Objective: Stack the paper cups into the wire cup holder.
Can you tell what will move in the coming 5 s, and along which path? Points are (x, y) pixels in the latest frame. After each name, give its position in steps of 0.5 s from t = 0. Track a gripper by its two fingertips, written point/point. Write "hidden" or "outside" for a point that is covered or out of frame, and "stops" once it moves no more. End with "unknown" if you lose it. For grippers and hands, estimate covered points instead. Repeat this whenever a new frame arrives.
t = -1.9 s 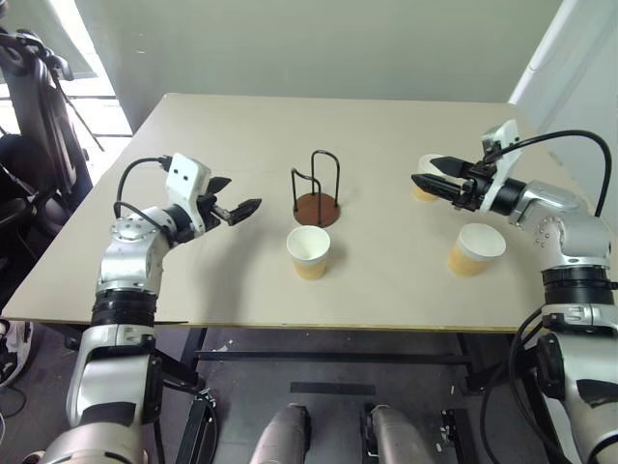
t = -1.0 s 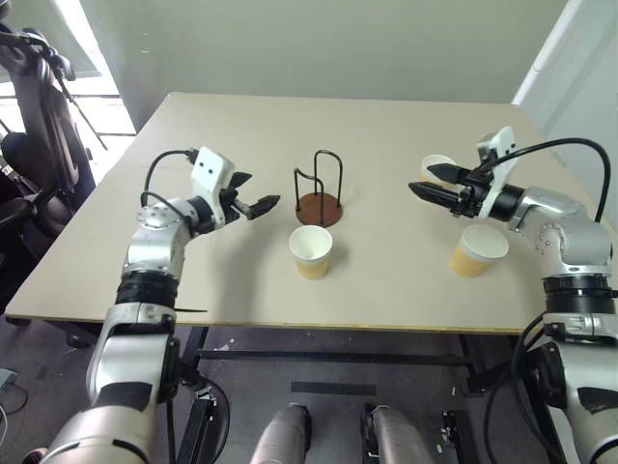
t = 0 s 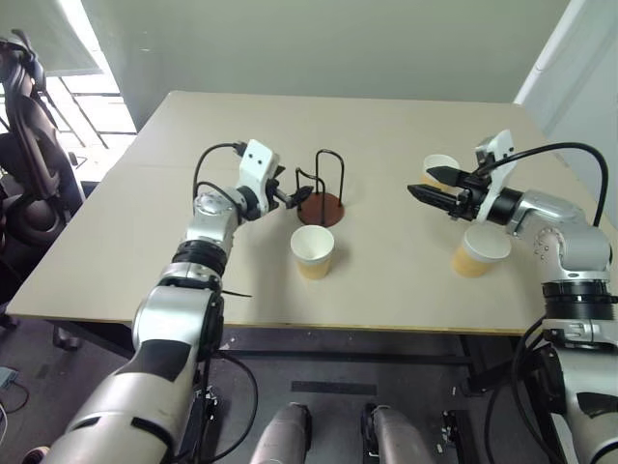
wire cup holder with wooden base: (321, 191) (323, 191) (324, 191) (355, 205) (387, 219) (411, 244) (403, 249) (402, 253) stops
left gripper: (286, 168)/(314, 188) (301, 176)/(304, 179) (304, 175)/(307, 179) (336, 183)/(338, 187) (368, 190)/(370, 195) (396, 208)/(397, 214) (389, 214)/(390, 220) (387, 217)/(390, 232) (379, 209)/(387, 241) (357, 180)/(369, 216) (324, 155)/(340, 187)
right gripper: (426, 170)/(407, 187) (426, 171)/(407, 187) (426, 171)/(406, 187) (443, 178)/(426, 197) (460, 184)/(446, 207) (476, 192)/(463, 218) (484, 190)/(470, 215) (485, 188)/(470, 214) (484, 186)/(471, 212) (479, 176)/(466, 202) (465, 169)/(455, 194)

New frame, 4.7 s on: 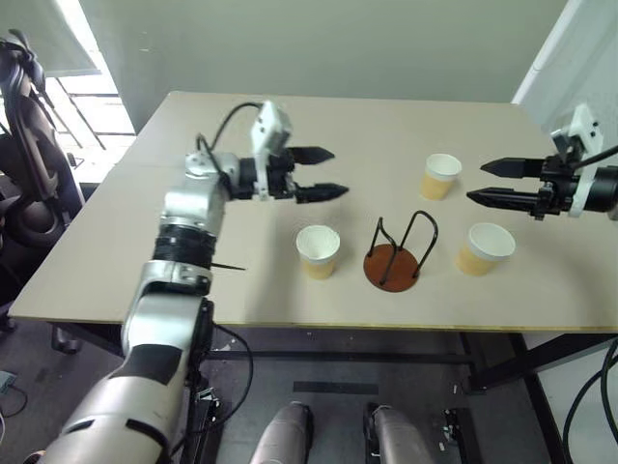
yellow and white paper cup: (440, 177) (441, 177) (441, 178) (441, 178) (436, 179) (423, 160) (417, 169) (413, 199) (411, 206) (415, 204) (413, 210)
left gripper: (335, 156)/(350, 189) (317, 154)/(334, 185) (303, 153)/(322, 182) (304, 154)/(322, 184) (302, 157)/(322, 186) (309, 167)/(323, 199) (313, 174)/(319, 210) (312, 171)/(313, 210) (307, 161)/(307, 203) (301, 159)/(301, 201) (301, 160)/(300, 202)
right gripper: (480, 168)/(465, 194) (456, 169)/(448, 193) (435, 170)/(433, 193) (430, 172)/(427, 195) (426, 178)/(422, 195) (421, 164)/(418, 172) (425, 175)/(420, 186) (427, 203)/(421, 217) (427, 210)/(421, 224) (434, 209)/(428, 222) (434, 215)/(427, 228)

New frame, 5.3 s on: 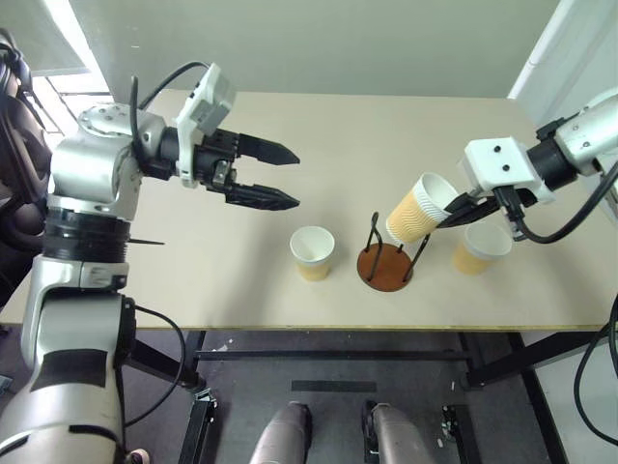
yellow and white paper cup: (421, 208) (401, 241) (397, 248) stops
yellow and white paper cup: (313, 253) (313, 253) (313, 253) (311, 252) (317, 255) (315, 260) (314, 261) (315, 261) (314, 259) (313, 255) (307, 238)
left gripper: (300, 161)/(300, 203) (295, 165)/(295, 209) (280, 202)/(274, 248) (286, 227)/(277, 270) (298, 247)/(292, 281) (285, 257)/(285, 268) (285, 251)/(281, 263) (303, 247)/(292, 272) (310, 251)/(300, 272) (311, 260)/(308, 272) (308, 253)/(310, 259)
right gripper: (442, 214)/(436, 227) (401, 190)/(411, 234) (381, 168)/(389, 221) (386, 167)/(392, 220) (389, 172)/(394, 223) (389, 175)/(395, 227) (392, 180)/(398, 231) (395, 185)/(403, 237) (400, 187)/(406, 238) (405, 190)/(410, 239) (423, 189)/(427, 237)

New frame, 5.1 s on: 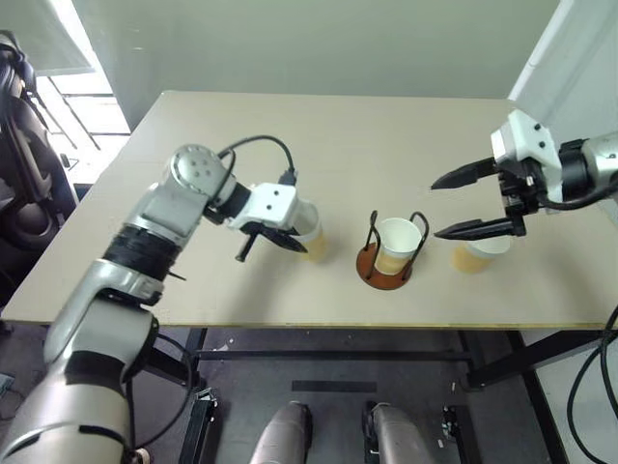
yellow and white paper cup: (396, 246) (399, 246) (406, 247) (407, 247) (408, 248) (408, 248) (406, 248) (403, 248) (401, 247) stops
yellow and white paper cup: (305, 231) (342, 175) (383, 181) (396, 177) (406, 192) (410, 212) (408, 222) (405, 231) (403, 241) stops
yellow and white paper cup: (480, 246) (484, 247) (490, 250) (491, 250) (493, 251) (493, 251) (493, 251) (492, 249) (491, 248) (487, 247) (482, 245)
left gripper: (306, 246)/(308, 252) (343, 190)/(346, 197) (383, 195)/(386, 202) (397, 191)/(400, 198) (406, 208)/(408, 215) (408, 226)/(411, 233) (387, 201)/(390, 218) (362, 167)/(364, 195) (336, 132)/(338, 172) (314, 146)/(316, 183) (295, 160)/(297, 196)
right gripper: (431, 188)/(434, 235) (443, 198)/(449, 244) (438, 210)/(444, 255) (461, 194)/(463, 240) (474, 170)/(473, 219) (479, 170)/(477, 219) (482, 184)/(482, 231) (486, 201)/(488, 246) (491, 219)/(494, 260) (491, 232)/(492, 260) (487, 244)/(483, 259)

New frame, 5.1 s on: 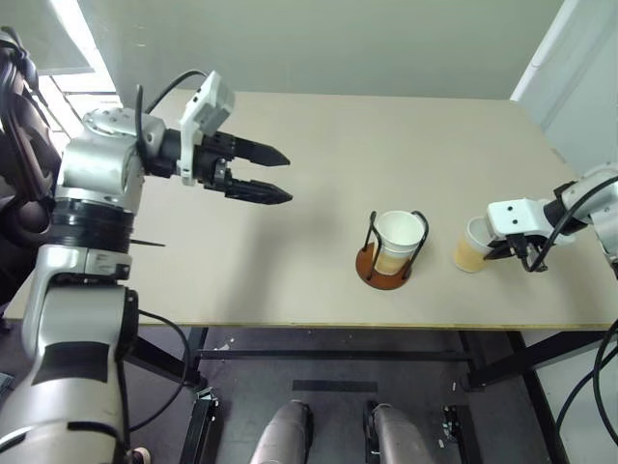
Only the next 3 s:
yellow and white paper cup: (481, 245) (457, 223) (431, 201) (413, 194) (405, 209) (398, 223) (393, 232)
left gripper: (291, 162)/(294, 198) (289, 158)/(290, 194) (293, 146)/(294, 184) (294, 140)/(294, 178) (288, 146)/(290, 184) (283, 153)/(285, 189) (275, 155)/(282, 188)
right gripper: (487, 246)/(482, 258) (467, 227)/(462, 240) (446, 207)/(439, 222) (430, 193)/(422, 210) (416, 172)/(408, 197) (402, 152)/(394, 183) (408, 153)/(394, 182)

